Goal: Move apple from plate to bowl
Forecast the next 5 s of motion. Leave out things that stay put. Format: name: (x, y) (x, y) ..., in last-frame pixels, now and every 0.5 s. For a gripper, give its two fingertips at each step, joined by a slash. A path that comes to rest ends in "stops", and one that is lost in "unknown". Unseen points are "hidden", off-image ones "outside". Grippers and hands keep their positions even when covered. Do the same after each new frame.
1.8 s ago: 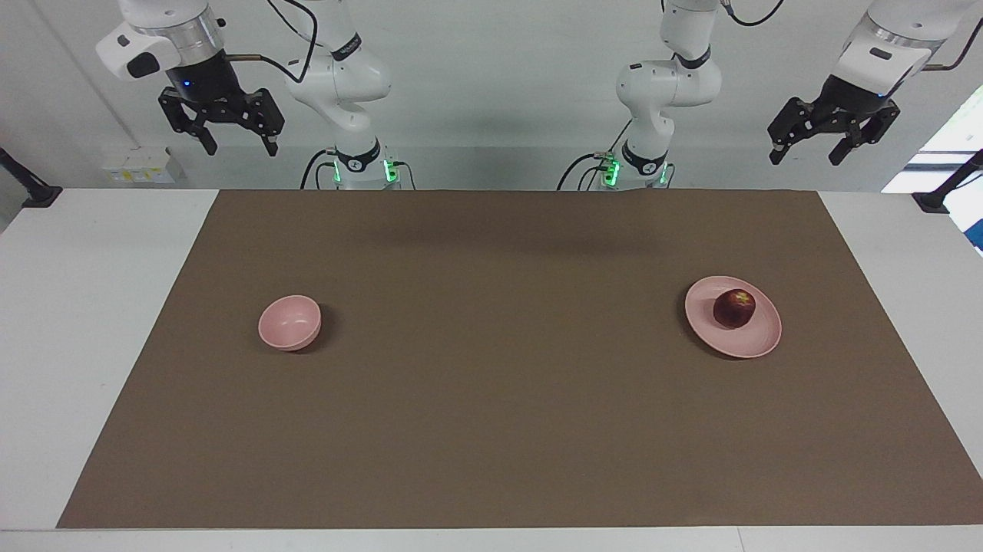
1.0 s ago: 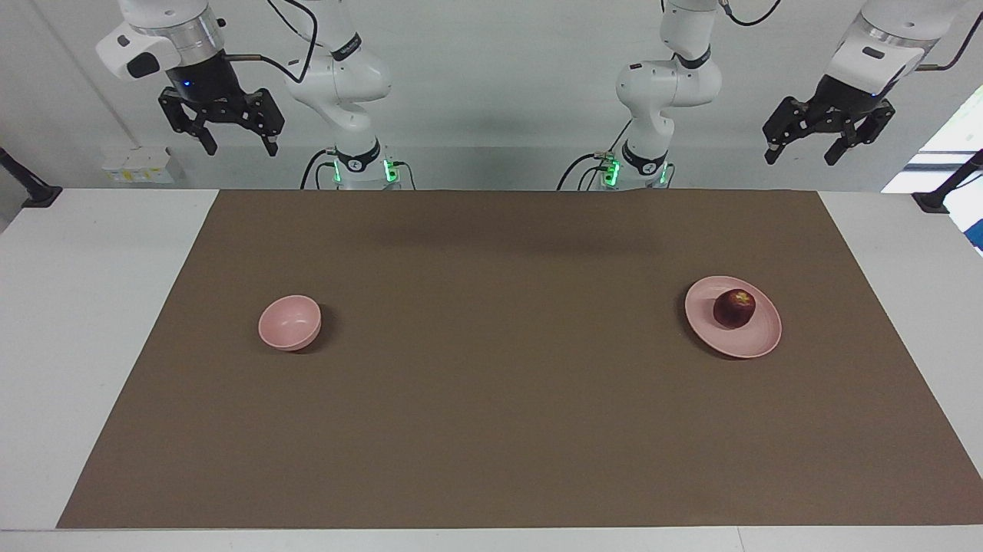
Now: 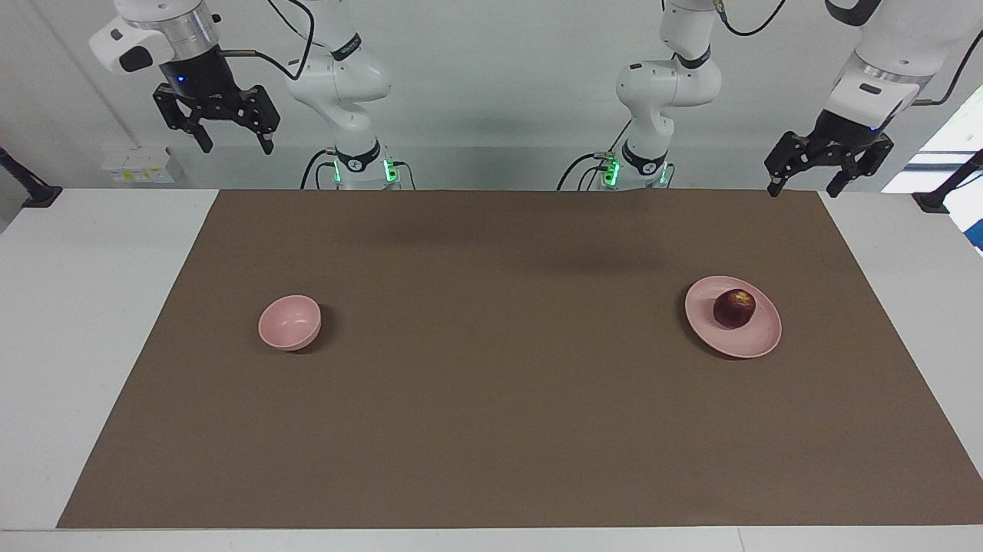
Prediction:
dark red apple: (734, 308) (734, 308) (734, 308) (734, 308) (734, 308) (728, 307) (701, 296) (642, 280) (578, 268) (525, 252) (499, 232)
robot's left gripper: (775, 191)/(830, 191) (759, 244)/(810, 247) (746, 280)/(794, 287) (725, 300)/(769, 307) (720, 307)/(763, 314) (721, 308)/(754, 314) (689, 294)/(720, 301) (633, 278)/(658, 287) (578, 263)/(596, 276) (523, 245)/(538, 260) (491, 215)/(507, 234)
robot's right gripper: (210, 148)/(267, 149) (238, 167)/(291, 167) (284, 186)/(334, 186) (311, 207)/(358, 208) (318, 219)/(364, 221) (319, 221)/(365, 223) (337, 211)/(380, 211) (364, 195)/(397, 199) (411, 170)/(431, 188) (445, 178)/(458, 204) (462, 204)/(472, 233)

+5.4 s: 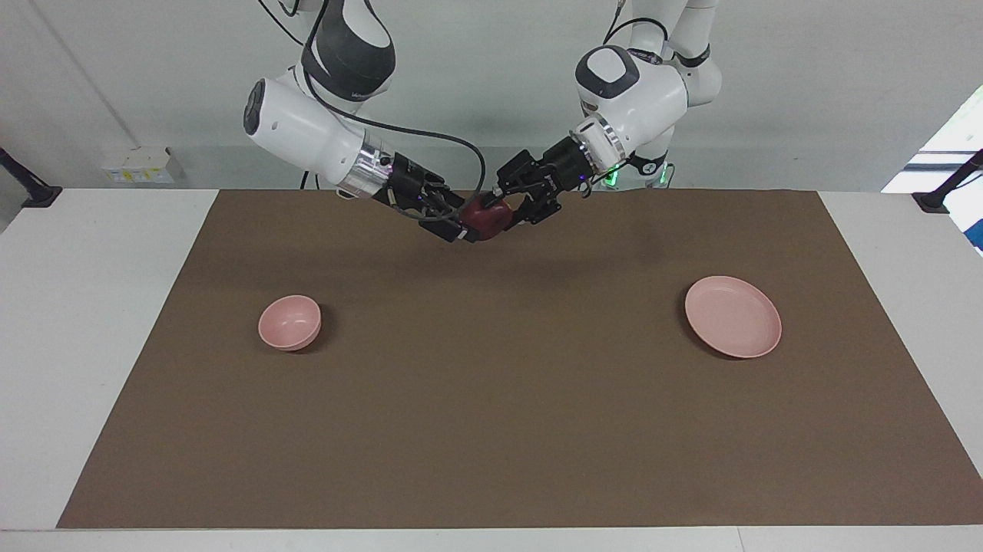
dark red apple: (485, 216) (484, 212) (483, 211) (481, 210) (475, 208) (436, 221) (365, 242) (338, 256) (296, 300) (281, 320) (282, 324)
robot's left gripper: (484, 205)/(501, 226) (478, 200)/(495, 222) (478, 200)/(494, 222) (476, 199)/(493, 221) (483, 193)/(506, 223) (515, 218)/(541, 246) (572, 250)/(604, 271) (642, 270)/(685, 280) (713, 248)/(766, 254) (742, 193)/(799, 197) (748, 178)/(805, 181)
robot's right gripper: (465, 206)/(476, 236) (467, 201)/(481, 230) (468, 199)/(484, 226) (471, 202)/(484, 225) (467, 200)/(481, 222) (427, 215)/(445, 232) (355, 241)/(383, 247) (289, 285)/(325, 284) (263, 318)/(300, 314) (266, 323)/(302, 319) (269, 327)/(304, 324)

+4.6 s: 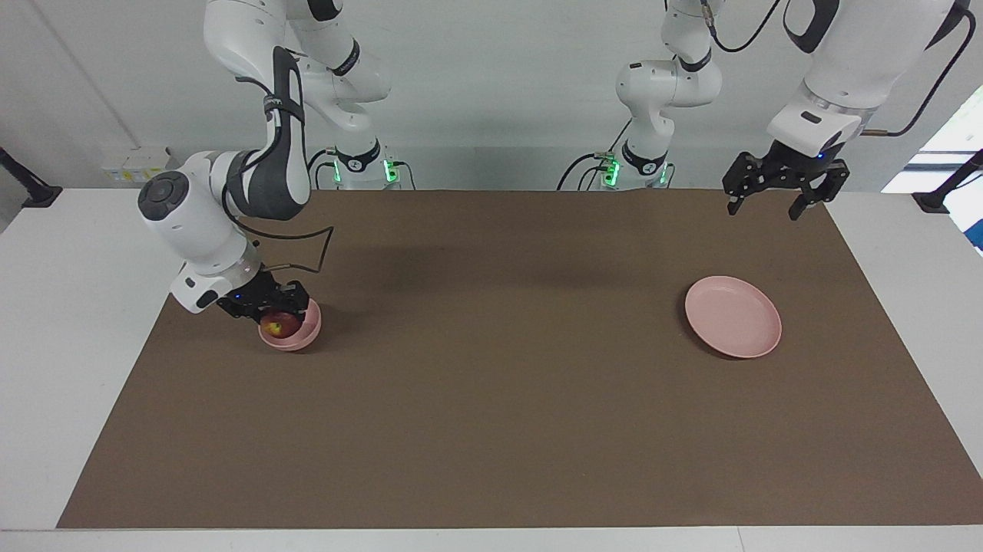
robot's right gripper: (267, 325)/(303, 321) (269, 329)/(304, 326) (270, 330)/(304, 327) (274, 330)/(308, 327) (276, 330)/(310, 327) (275, 332)/(308, 329) (270, 332)/(311, 328) (262, 330)/(306, 326) (243, 286)/(291, 285) (252, 226)/(304, 228) (217, 154)/(272, 158)

